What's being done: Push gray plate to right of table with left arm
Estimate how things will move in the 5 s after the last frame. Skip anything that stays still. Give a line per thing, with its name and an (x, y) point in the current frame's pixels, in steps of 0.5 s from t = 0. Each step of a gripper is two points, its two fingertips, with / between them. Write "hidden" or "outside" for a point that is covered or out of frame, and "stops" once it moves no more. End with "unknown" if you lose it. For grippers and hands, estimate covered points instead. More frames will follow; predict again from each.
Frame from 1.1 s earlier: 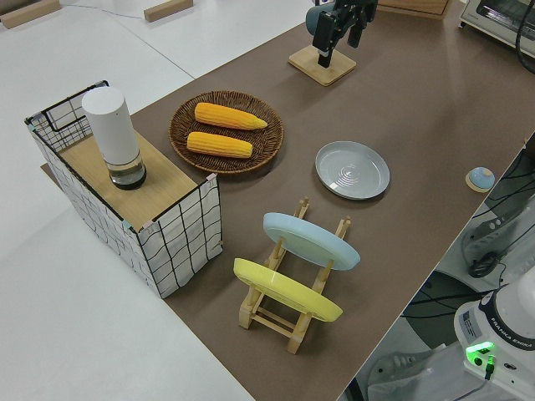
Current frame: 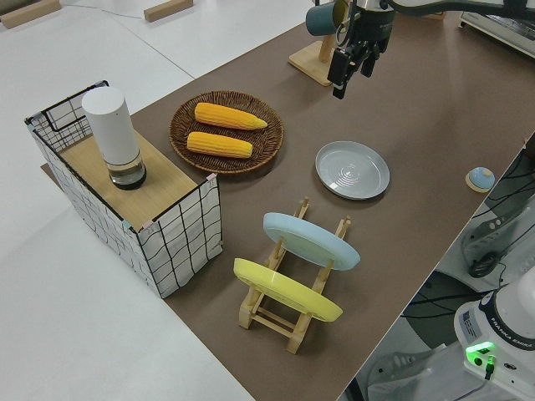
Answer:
gray plate: (352, 170) (352, 170) (352, 170) (352, 170) (352, 170) (352, 170) (353, 170) (352, 171) (359, 165) (377, 148) (397, 131)
black robot gripper: (338, 97)/(366, 75) (337, 136)/(363, 114) (337, 175)/(360, 153) (333, 190)/(356, 167) (332, 199)/(352, 177) (334, 200)/(351, 179) (337, 202)/(350, 182) (338, 200)/(346, 187) (346, 190)/(349, 184) (363, 169)/(366, 164) (384, 149)/(387, 145)

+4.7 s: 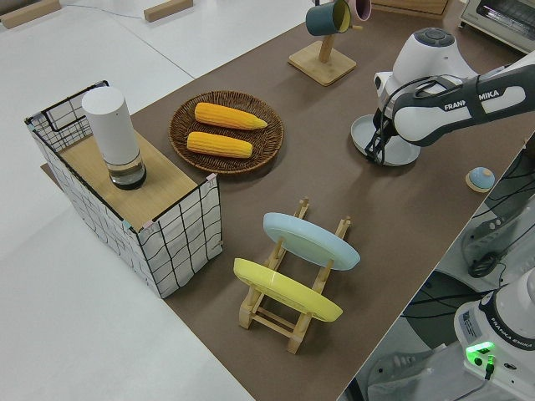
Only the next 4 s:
gray plate: (385, 140) (408, 122) (425, 105) (435, 92) (442, 84) (447, 79) stops
black robot gripper: (371, 160)/(374, 155) (396, 140)/(399, 137) (415, 123)/(418, 119) (426, 109)/(429, 105) (433, 101)/(436, 98) (434, 95)/(437, 91) (421, 91)/(424, 87) (407, 87)/(410, 84) (393, 84)/(396, 80)

